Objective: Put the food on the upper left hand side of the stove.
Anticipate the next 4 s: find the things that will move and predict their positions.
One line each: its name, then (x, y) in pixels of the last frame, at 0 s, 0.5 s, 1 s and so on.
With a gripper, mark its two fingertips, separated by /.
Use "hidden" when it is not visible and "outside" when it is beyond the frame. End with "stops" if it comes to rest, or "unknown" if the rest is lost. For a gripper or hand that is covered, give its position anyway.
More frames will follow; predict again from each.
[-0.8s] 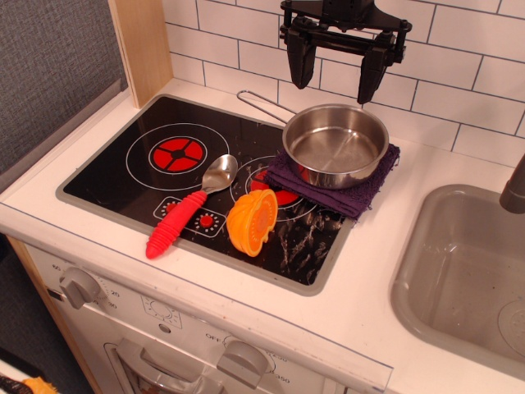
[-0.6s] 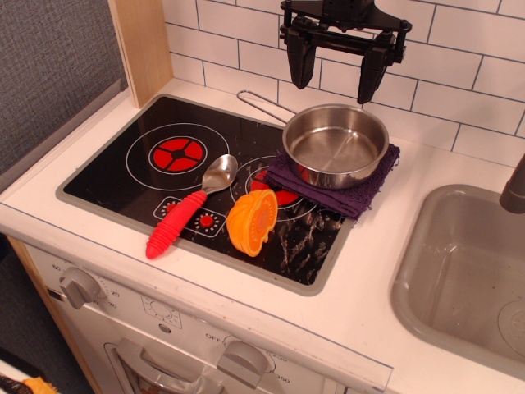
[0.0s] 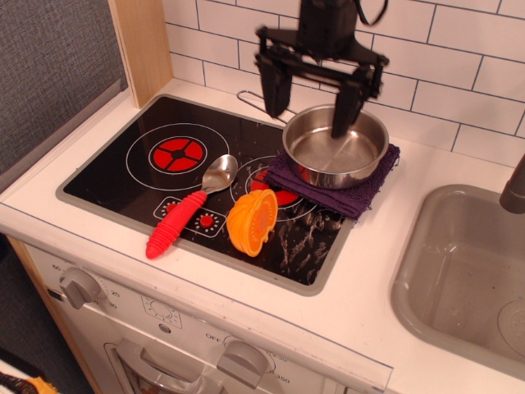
orange toy fruit half: (252, 222) (252, 222) (252, 222) (252, 222) (251, 221) (232, 167) (204, 130) (184, 113) (198, 121)
black robot gripper: (274, 117)/(337, 137) (242, 171)/(303, 198) (228, 199)/(289, 224) (215, 228)/(274, 249) (218, 236)/(265, 253) (205, 187)/(247, 199) (178, 149)/(219, 159) (159, 131)/(198, 140) (171, 138)/(212, 147)

